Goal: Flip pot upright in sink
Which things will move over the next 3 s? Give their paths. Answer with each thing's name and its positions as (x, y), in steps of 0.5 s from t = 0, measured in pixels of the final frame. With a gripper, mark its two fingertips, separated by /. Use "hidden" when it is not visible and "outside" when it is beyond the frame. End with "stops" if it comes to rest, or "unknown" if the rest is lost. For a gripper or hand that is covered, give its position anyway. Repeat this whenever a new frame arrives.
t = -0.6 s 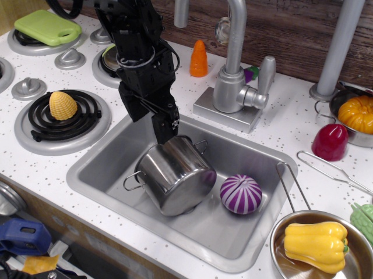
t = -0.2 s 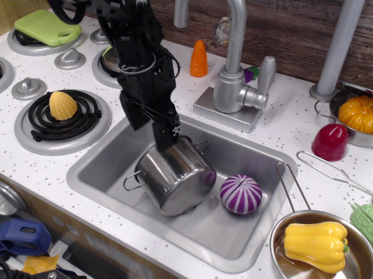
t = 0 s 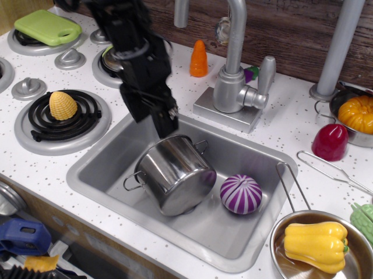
steel pot: (174, 174) (174, 174) (174, 174) (174, 174) (176, 178) (175, 176) (164, 171)
black gripper: (139, 120)/(166, 137) (147, 133)/(172, 143) (154, 146)/(178, 149) (158, 152)/(183, 152) (176, 162)/(189, 161) (187, 167)/(195, 166) (180, 167)/(189, 167)

